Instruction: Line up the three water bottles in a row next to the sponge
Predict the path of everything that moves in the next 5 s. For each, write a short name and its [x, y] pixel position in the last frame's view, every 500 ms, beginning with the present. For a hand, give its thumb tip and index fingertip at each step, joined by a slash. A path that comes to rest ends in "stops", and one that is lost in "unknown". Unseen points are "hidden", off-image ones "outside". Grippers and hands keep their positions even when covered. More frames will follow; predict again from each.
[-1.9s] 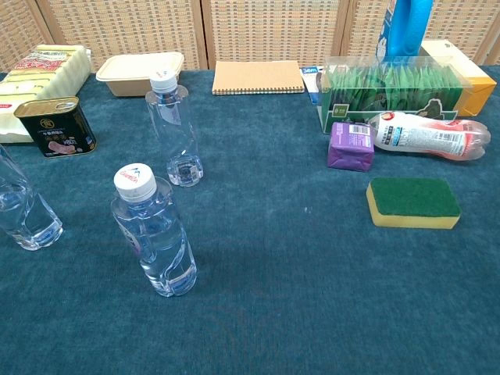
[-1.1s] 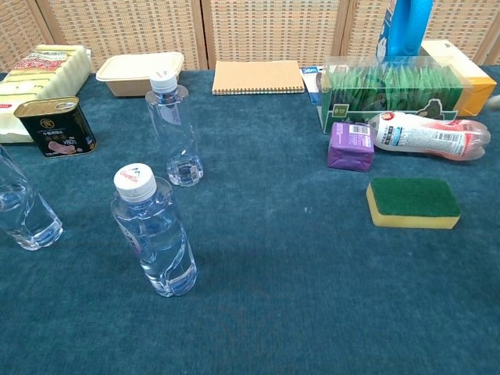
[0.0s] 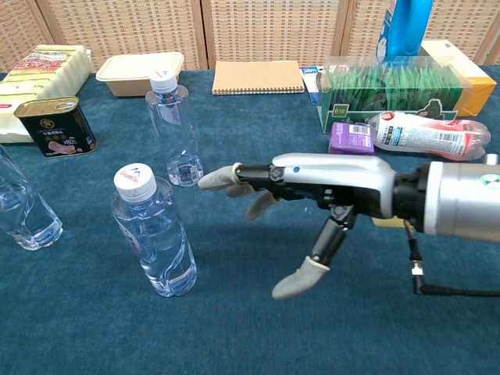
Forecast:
clear water bottle with red and white label: [155, 234] [155, 234] [155, 234] [176, 243] [217, 187] [286, 133] [323, 139] [334, 159] [341, 164] stops
right robot hand: [274, 295]/[200, 184] [215, 281]/[166, 177] [163, 283]/[141, 177] [145, 281]/[138, 227] [179, 207]/[182, 180] [251, 143]/[255, 126] [290, 147]/[294, 132] [303, 173]/[289, 115] [356, 137]/[333, 51] outside outside

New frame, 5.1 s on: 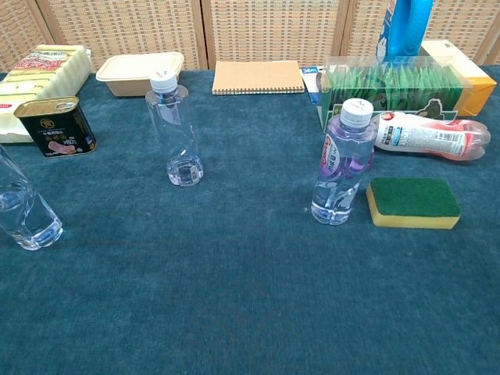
clear empty-looking water bottle with white cap: [175, 130] [175, 130] [175, 130] [175, 130] [177, 123] [181, 113] [220, 122] [273, 145] [280, 154] [274, 165] [269, 165]
left robot hand: outside [89, 91]/[127, 9] [149, 128]/[174, 64] [174, 132]/[190, 80] [177, 120]/[186, 91] [181, 112]/[191, 80] [219, 124]/[234, 89] [275, 150]/[295, 116] [283, 157]/[299, 124] [276, 170]/[294, 127] [264, 168]/[290, 95]

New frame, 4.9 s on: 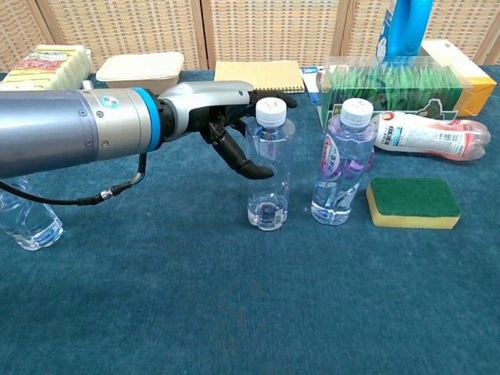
clear part-filled water bottle with white cap: [12, 194] [12, 194] [12, 194] [12, 194] [12, 194] [15, 192] [41, 181] [125, 173] [182, 171] [191, 177] [186, 176]
left robot hand: [273, 173]/[297, 105] [227, 147]/[261, 58] [0, 113]/[9, 37] outside outside [5, 205]/[26, 138] [43, 197]/[61, 158] [129, 192]/[147, 153] [187, 191]/[203, 147] [195, 197]/[212, 152] [190, 201]/[211, 138]

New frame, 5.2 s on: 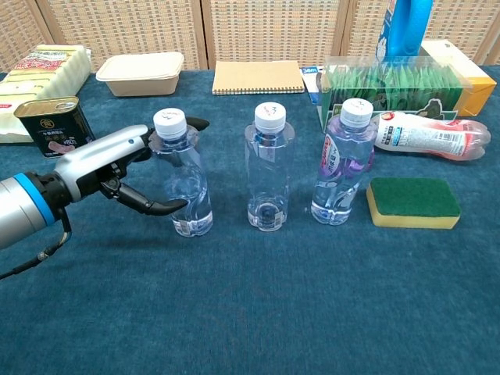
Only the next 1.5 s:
left robot hand: [187, 202]/[208, 124] [149, 191]/[173, 89] outside outside

